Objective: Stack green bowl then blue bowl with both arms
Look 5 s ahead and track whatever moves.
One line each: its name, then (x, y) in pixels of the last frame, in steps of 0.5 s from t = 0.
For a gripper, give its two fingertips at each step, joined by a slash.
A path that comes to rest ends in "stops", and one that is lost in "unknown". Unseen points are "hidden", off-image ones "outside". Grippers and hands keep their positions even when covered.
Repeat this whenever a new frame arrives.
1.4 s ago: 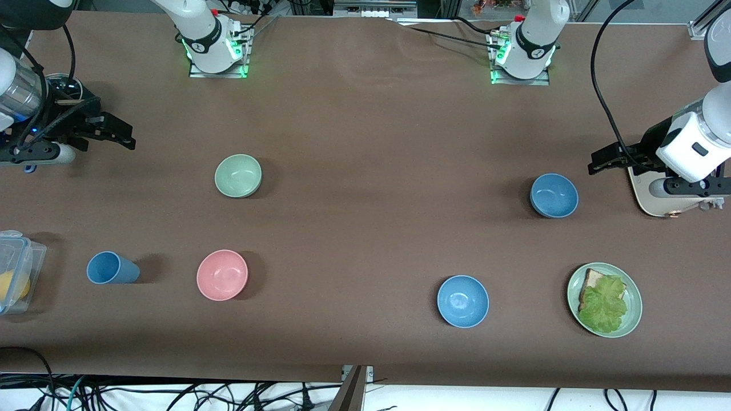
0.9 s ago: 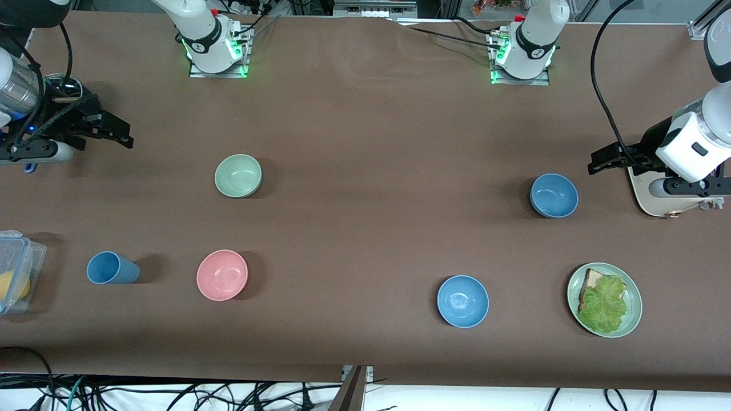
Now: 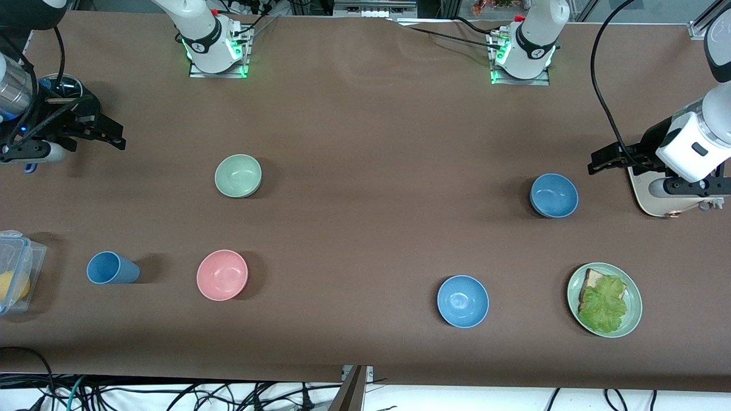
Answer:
green bowl: (238, 176) (238, 176) (238, 176) (238, 176) (238, 176) (238, 176) (238, 176) (238, 176) (247, 178) (316, 186) (361, 195)
robot's left gripper: (591, 170)/(632, 170) (591, 170)/(631, 170) (591, 170)/(631, 170) (591, 170)/(631, 170) (590, 172)/(630, 172) (589, 175)/(629, 175) (589, 188)/(625, 185) (581, 189)/(616, 185) (582, 187)/(617, 184) (578, 188)/(613, 187) (580, 192)/(612, 193)
robot's right gripper: (78, 148)/(122, 146) (79, 148)/(124, 146) (80, 148)/(124, 147) (82, 149)/(126, 147) (101, 154)/(143, 152) (174, 175)/(207, 172) (196, 173)/(226, 171) (212, 176)/(227, 175) (225, 178)/(227, 178) (284, 186)/(285, 186) (349, 189)/(351, 189)

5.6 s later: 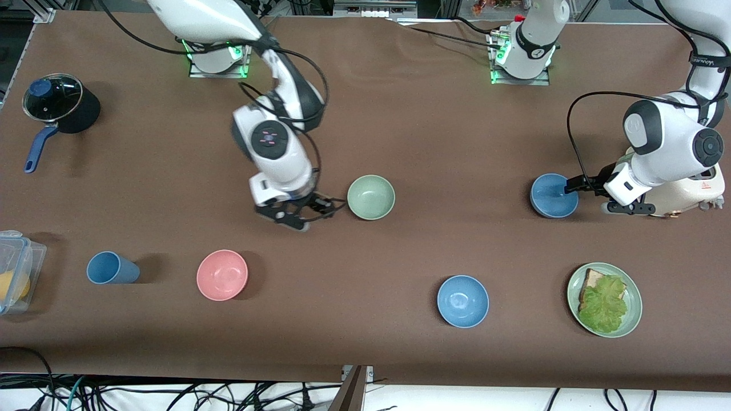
blue bowl: (554, 196) (554, 196) (550, 196) (502, 194) (433, 192) (381, 191) (373, 192) stops
robot's left gripper: (566, 191)/(594, 192) (564, 197)/(584, 197) (568, 198)/(569, 198) (533, 206)/(534, 206) (434, 188)/(436, 188) (400, 190)/(402, 190) (392, 190)/(394, 190) (386, 194)/(402, 194) (417, 200)/(452, 196) (531, 188)/(571, 185) (587, 177)/(629, 177)
robot's right gripper: (302, 205)/(327, 214) (226, 210)/(260, 219) (140, 172)/(180, 178) (89, 158)/(130, 159) (88, 158)/(130, 159) (86, 158)/(128, 159) (77, 158)/(120, 160) (70, 158)/(114, 160) (65, 159)/(109, 161) (67, 160)/(112, 162) (77, 160)/(122, 161)

